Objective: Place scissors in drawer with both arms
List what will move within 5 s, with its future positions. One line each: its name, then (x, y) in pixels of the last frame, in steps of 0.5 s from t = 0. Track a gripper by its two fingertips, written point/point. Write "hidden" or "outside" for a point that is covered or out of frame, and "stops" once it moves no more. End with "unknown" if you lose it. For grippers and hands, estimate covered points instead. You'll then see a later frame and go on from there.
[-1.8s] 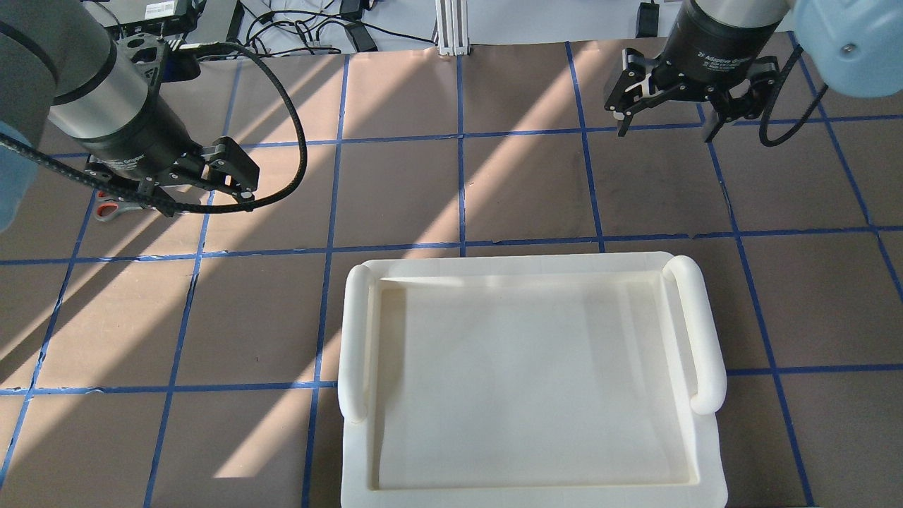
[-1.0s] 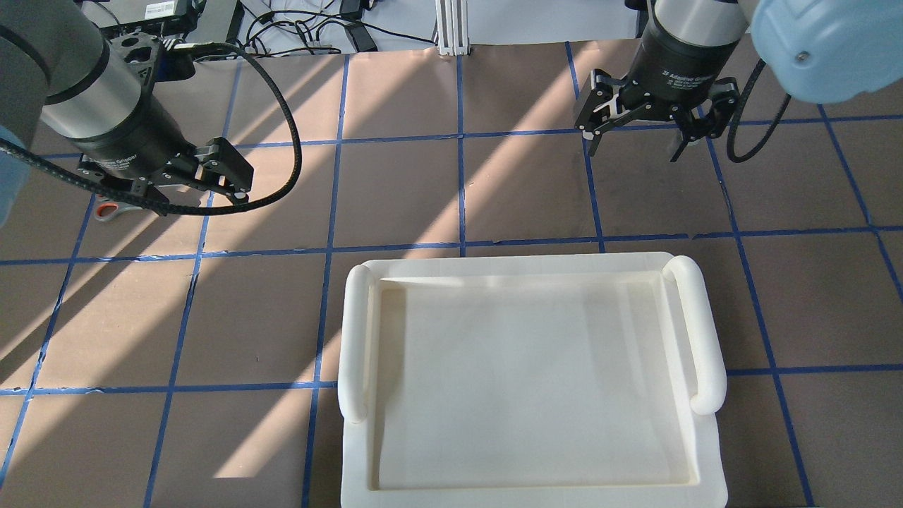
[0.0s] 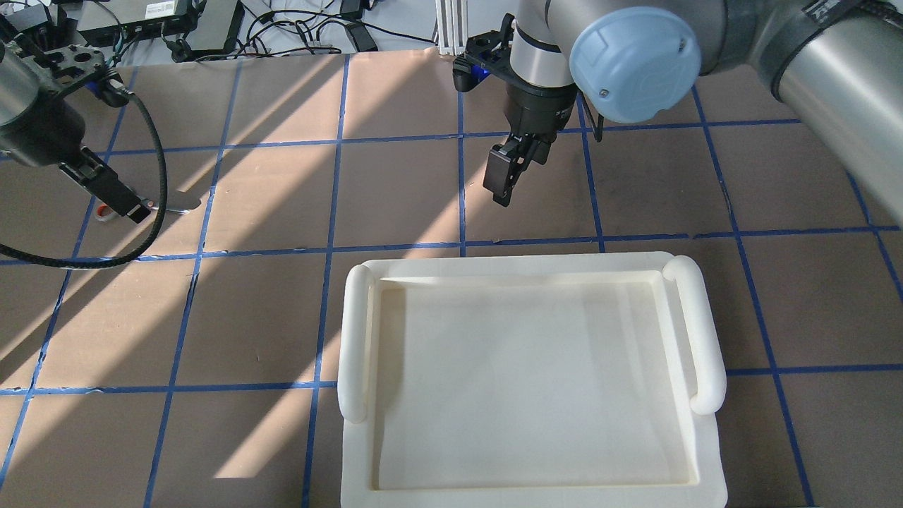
wooden drawer with white handle: hidden hidden hidden hidden hidden hidden hidden (502, 309) (500, 291) (498, 269) (496, 250)
white plastic tray: (531, 381) (531, 381) (531, 381) (531, 381) (531, 381) (531, 381) (531, 381) (531, 381) (529, 373) (526, 363) (526, 364)
robot's left gripper: (107, 182)/(146, 216) (94, 168)/(108, 214) (102, 169)/(98, 217) (111, 179)/(99, 224) (127, 176)/(113, 218) (137, 184)/(123, 224) (143, 185)/(130, 225) (147, 190)/(134, 228) (146, 193)/(135, 225) (142, 199)/(137, 213) (140, 193)/(135, 206)
robot's right gripper: (503, 201)/(538, 163) (502, 224)/(510, 183) (509, 261)/(505, 223) (508, 276)/(499, 240) (507, 283)/(499, 250) (506, 290)/(500, 260) (504, 286)/(499, 259) (502, 266)/(496, 242) (494, 241)/(489, 217) (493, 219)/(489, 195) (490, 198)/(486, 174)

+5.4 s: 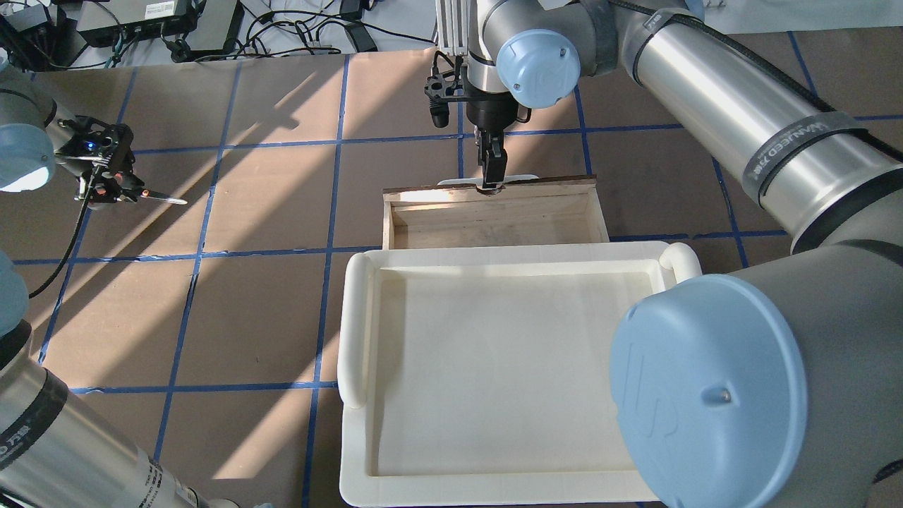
orange-handled scissors: (131, 192) (145, 174) (197, 165) (253, 157) (320, 160) (399, 189) (443, 217) (452, 233) (459, 245) stops
robot's left gripper: (142, 185)/(136, 199) (157, 168)/(150, 183) (195, 150)/(189, 166) (247, 143)/(242, 159) (329, 150)/(326, 167) (410, 178)/(409, 196) (455, 215)/(454, 234) (463, 232)/(462, 250) (463, 241)/(462, 259) (468, 221)/(468, 260) (448, 174)/(465, 222)
robot's right gripper: (490, 188)/(485, 164) (490, 184)/(486, 158) (492, 168)/(491, 127) (505, 161)/(527, 115) (553, 176)/(603, 139) (593, 171)/(663, 152) (624, 157)/(701, 150) (616, 155)/(694, 152) (611, 146)/(689, 145) stops

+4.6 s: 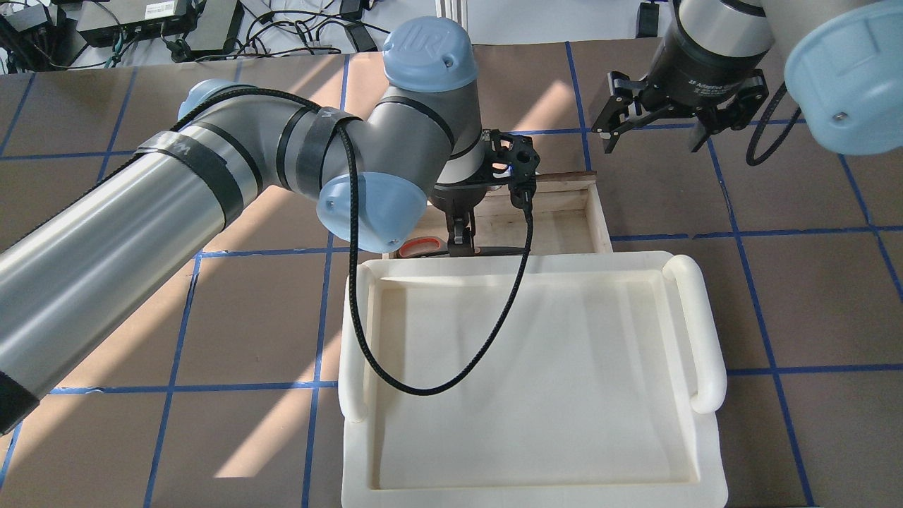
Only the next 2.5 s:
robot's left gripper: (468, 215)/(469, 259) (438, 165)/(461, 212) (323, 134)/(380, 157) (217, 149)/(289, 151) (161, 166)/(235, 162) (164, 170)/(236, 164)

